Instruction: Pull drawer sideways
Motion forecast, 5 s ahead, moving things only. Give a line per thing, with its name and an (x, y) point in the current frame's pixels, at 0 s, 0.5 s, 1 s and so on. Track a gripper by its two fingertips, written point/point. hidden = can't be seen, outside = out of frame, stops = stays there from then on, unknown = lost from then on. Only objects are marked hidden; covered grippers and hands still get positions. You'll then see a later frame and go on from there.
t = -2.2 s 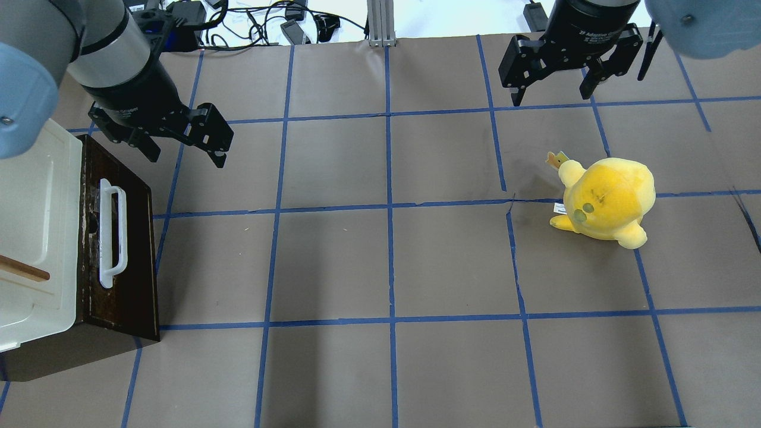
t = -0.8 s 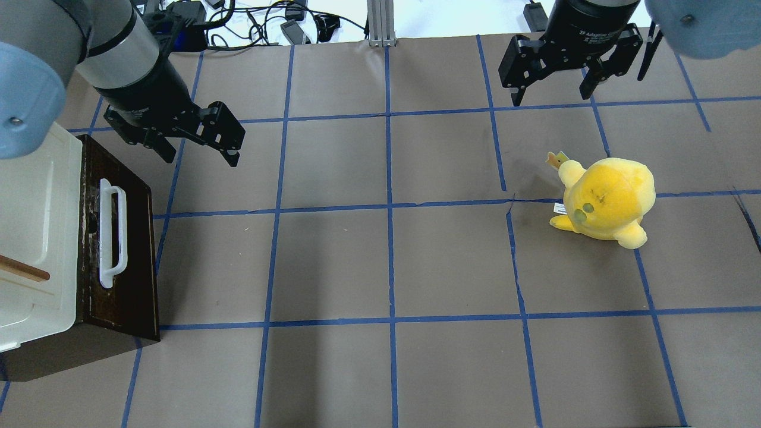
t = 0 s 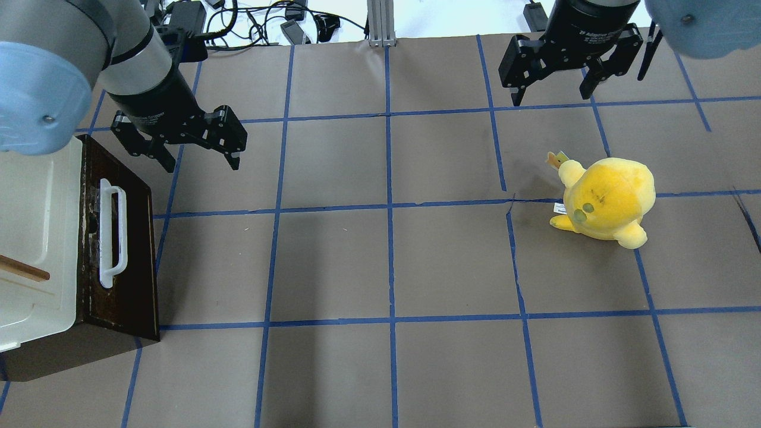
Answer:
robot's left gripper: (177, 168)/(235, 165) (160, 181)/(217, 183) (157, 202)/(208, 205) (139, 209)/(190, 216) (112, 213)/(165, 218) (109, 218)/(161, 219) (113, 222)/(159, 222) (112, 227)/(157, 228) (111, 229)/(155, 230) (110, 232)/(147, 233) (110, 232)/(145, 233)

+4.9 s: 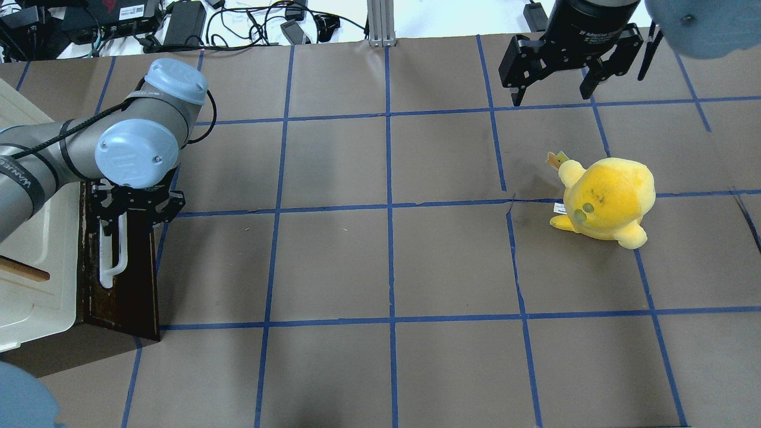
wooden drawer with white handle: (100, 234) (100, 234) (100, 234) (100, 234) (101, 234) (102, 234) (106, 235) (110, 235) stops
robot's left gripper: (110, 232)/(145, 233) (113, 233)/(143, 234) (110, 233)/(136, 234) (110, 233)/(131, 234) (116, 232)/(127, 233) (119, 232)/(128, 233) (122, 233)/(131, 234) (132, 232)/(141, 233) (133, 231)/(142, 232) (133, 229)/(142, 230) (141, 226)/(151, 226)

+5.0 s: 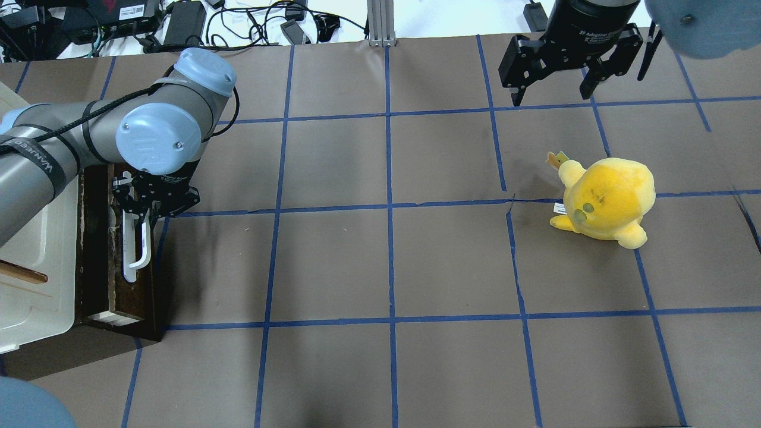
wooden drawer with white handle: (115, 234) (120, 234) (124, 233) (128, 233) (133, 232) (137, 232) stops
robot's left gripper: (142, 226)/(151, 226) (149, 225)/(159, 226) (156, 224)/(165, 225) (167, 221)/(176, 221) (178, 220)/(187, 220) (188, 218)/(196, 218) (195, 216)/(203, 216) (198, 216)/(208, 215) (193, 215)/(215, 215) (185, 196)/(238, 195) (198, 165)/(255, 166)

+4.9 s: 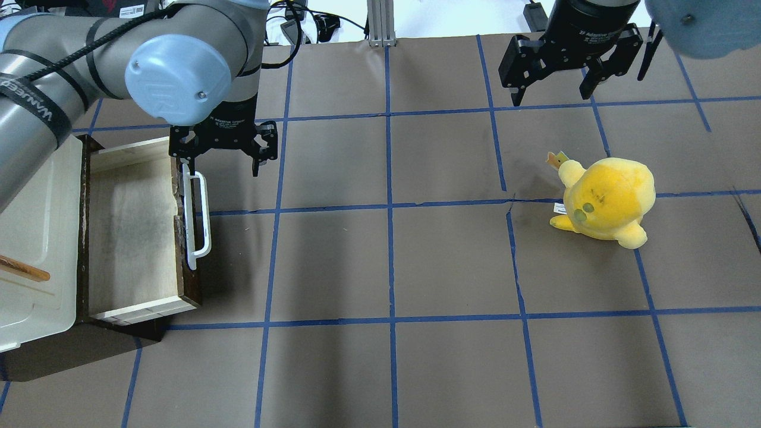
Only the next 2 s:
robot's left gripper: (196, 173)/(251, 174) (193, 128)/(254, 129) (164, 111)/(226, 116) (149, 132)/(210, 137) (139, 145)/(198, 148)

